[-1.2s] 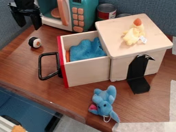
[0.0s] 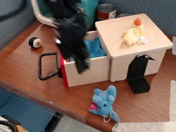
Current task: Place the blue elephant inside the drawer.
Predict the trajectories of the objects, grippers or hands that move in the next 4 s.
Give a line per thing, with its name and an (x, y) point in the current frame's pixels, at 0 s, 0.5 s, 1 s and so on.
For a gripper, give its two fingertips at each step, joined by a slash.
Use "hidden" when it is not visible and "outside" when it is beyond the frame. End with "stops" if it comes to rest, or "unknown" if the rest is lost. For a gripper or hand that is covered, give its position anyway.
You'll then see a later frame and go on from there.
blue plush elephant: (105, 103) (105, 103) (105, 104) (96, 89) (72, 56) (41, 32) (29, 46) (26, 49) (23, 52)
black robot gripper: (81, 73)/(65, 58) (85, 89)/(73, 77) (90, 105)/(82, 96) (83, 93)/(77, 88) (61, 58)/(57, 57) (30, 34)/(26, 34) (20, 45)/(15, 45) (16, 45)/(8, 44) (11, 45)/(0, 43)

